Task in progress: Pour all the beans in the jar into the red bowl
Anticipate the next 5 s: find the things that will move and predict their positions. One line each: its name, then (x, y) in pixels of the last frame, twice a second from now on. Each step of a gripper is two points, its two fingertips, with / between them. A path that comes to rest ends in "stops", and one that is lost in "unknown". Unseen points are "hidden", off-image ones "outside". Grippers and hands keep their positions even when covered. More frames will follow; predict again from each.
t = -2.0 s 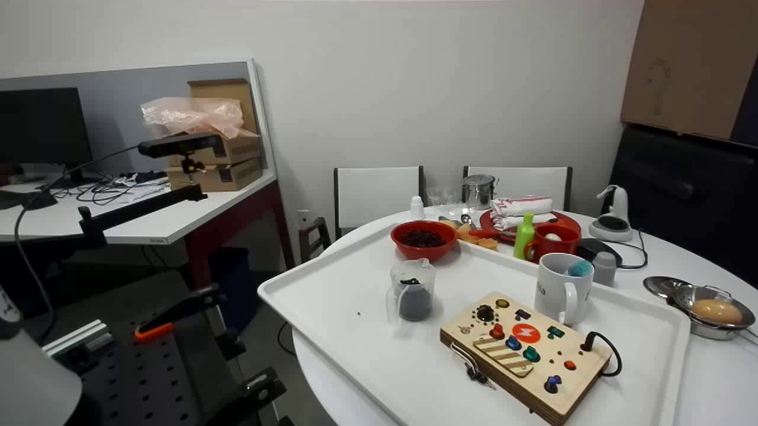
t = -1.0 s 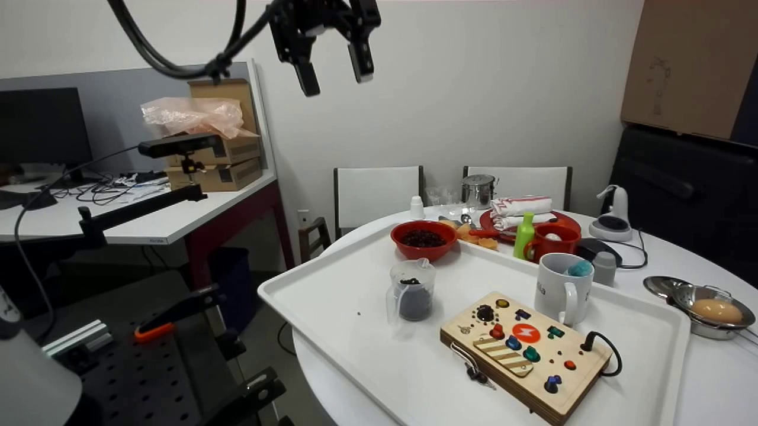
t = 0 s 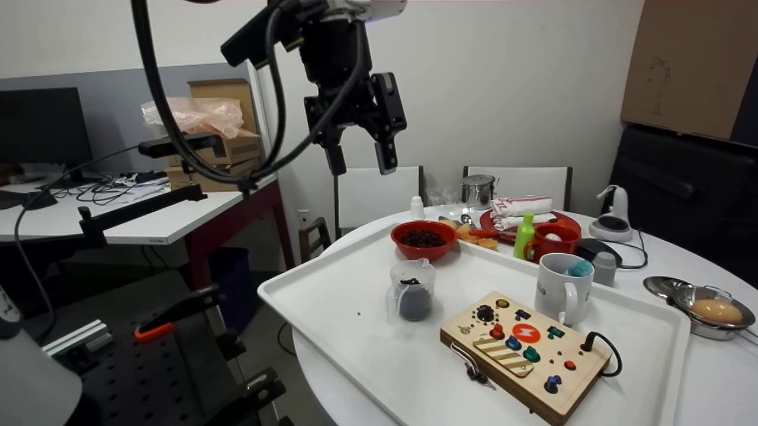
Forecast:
gripper: (391, 174)/(345, 176) (390, 222)/(335, 218) (398, 236)/(345, 234) (399, 264)/(350, 257) (403, 291)/(353, 281) (408, 289)/(359, 279) (415, 282)/(367, 274) (422, 278)/(374, 271) (428, 285)/(379, 277) (418, 297)/(370, 285) (420, 306)/(373, 292)

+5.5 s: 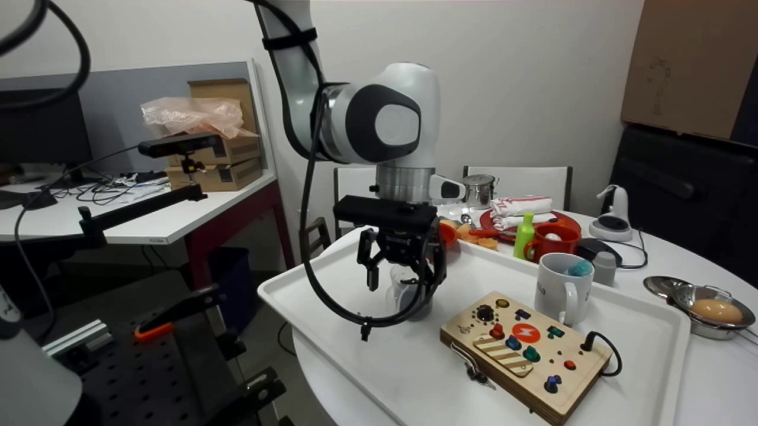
clear plastic measuring jar: (411, 291) (411, 291) (411, 291) (411, 289) (422, 257) (427, 222) (424, 208) (420, 198) (415, 188) (409, 180) (422, 177)
dark beans: (413, 299) (413, 299) (413, 299) (413, 298) (426, 268) (431, 233) (429, 219) (425, 209) (421, 200) (415, 192) (430, 187)
gripper: (423, 304)/(376, 291) (420, 300)/(379, 290) (404, 304)/(389, 300) (403, 303)/(390, 300) (416, 273)/(402, 271) (430, 227)/(416, 230) (429, 215)/(415, 219) (439, 215)/(424, 220) (425, 186)/(412, 193) (410, 179)/(399, 185) (423, 177)/(413, 183)

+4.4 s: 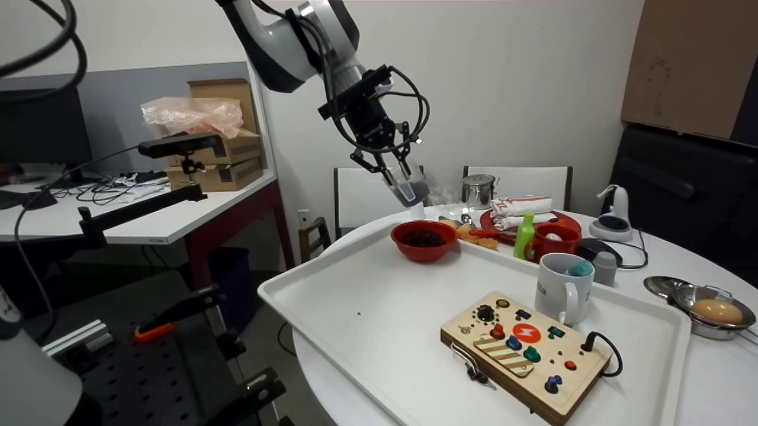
clear plastic measuring jar: (406, 181) (418, 177) (438, 176) (440, 184) (441, 191) (439, 195) (434, 193) (424, 187) (420, 183) (412, 172) (391, 168)
dark beans: (412, 193) (425, 188) (447, 182) (449, 191) (449, 198) (448, 202) (444, 200) (435, 193) (431, 189) (422, 176) (401, 173)
gripper: (410, 179)/(399, 185) (419, 178)/(410, 184) (436, 174)/(428, 182) (439, 185)/(432, 193) (436, 191)/(429, 200) (435, 201)/(427, 210) (433, 189)/(427, 199) (421, 186)/(416, 196) (416, 183)/(411, 194) (406, 167)/(403, 178) (374, 155)/(373, 166)

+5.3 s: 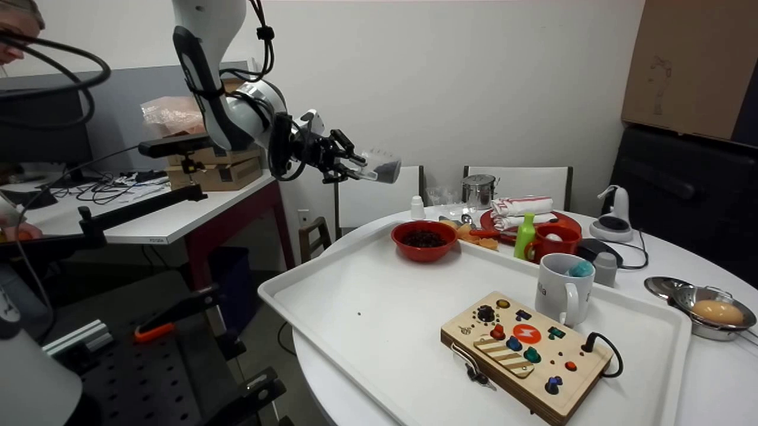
clear plastic measuring jar: (377, 166) (397, 173) (396, 178) (394, 183) (397, 184) (406, 184) (419, 187) (434, 188) (440, 183) (437, 176) (434, 175)
dark beans: (387, 172) (405, 179) (405, 184) (404, 188) (407, 190) (415, 191) (427, 194) (442, 195) (446, 190) (441, 183) (437, 183)
gripper: (367, 164)/(364, 174) (384, 172)/(382, 182) (389, 183)/(387, 193) (384, 182)/(382, 192) (387, 181)/(385, 191) (390, 181)/(388, 191) (410, 188)/(407, 198) (428, 190)/(424, 200) (434, 183)/(431, 194) (430, 175)/(429, 186) (427, 174)/(427, 186)

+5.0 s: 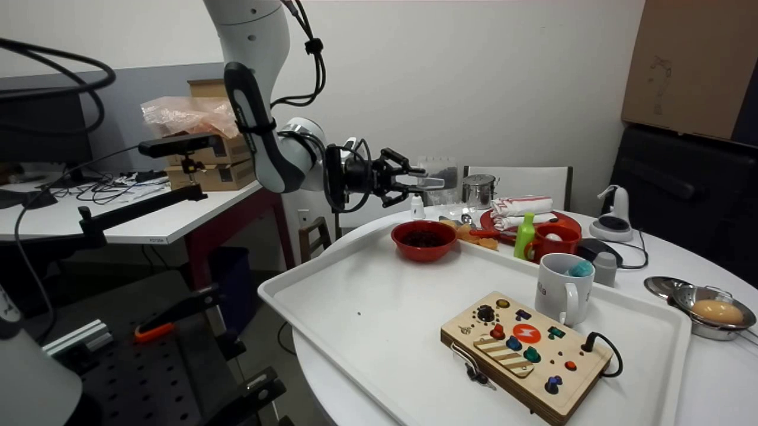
clear plastic measuring jar: (434, 175) (437, 175) (440, 173) (439, 164) (437, 157) (432, 148) (427, 135) (424, 126) (429, 123) (434, 133) (439, 142)
dark beans: (437, 183) (435, 186) (433, 190) (428, 205) (422, 225) (422, 236) stops
gripper: (427, 174)/(427, 186) (430, 173)/(431, 185) (432, 173)/(433, 185) (433, 163)/(435, 175) (429, 159)/(432, 170) (427, 149)/(431, 161) (419, 134)/(424, 145) (417, 124)/(423, 135) (421, 120)/(427, 131) (427, 124)/(433, 135) (436, 139)/(439, 151)

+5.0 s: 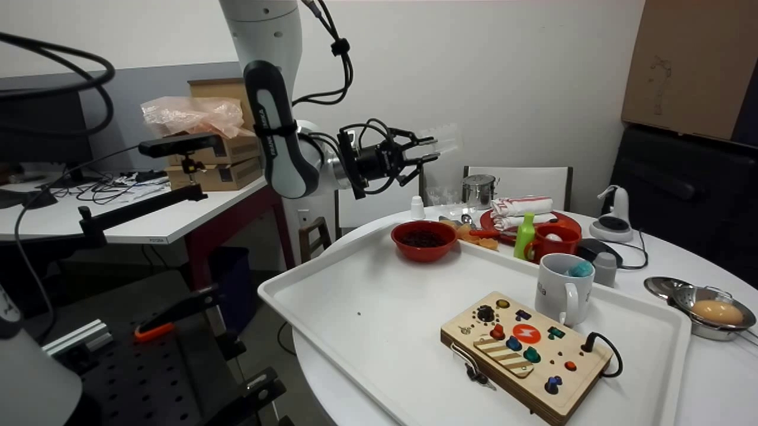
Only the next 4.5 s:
clear plastic measuring jar: (439, 142) (453, 149) (454, 154) (444, 189) (436, 217) (429, 243) (431, 264) (433, 276) stops
gripper: (436, 139)/(439, 151) (451, 148)/(449, 160) (454, 154)/(446, 164) (446, 189)/(435, 195) (417, 242)/(405, 242) (416, 254)/(405, 252) (419, 276)/(409, 272) (421, 281)/(402, 272) (431, 268)/(400, 255) unknown

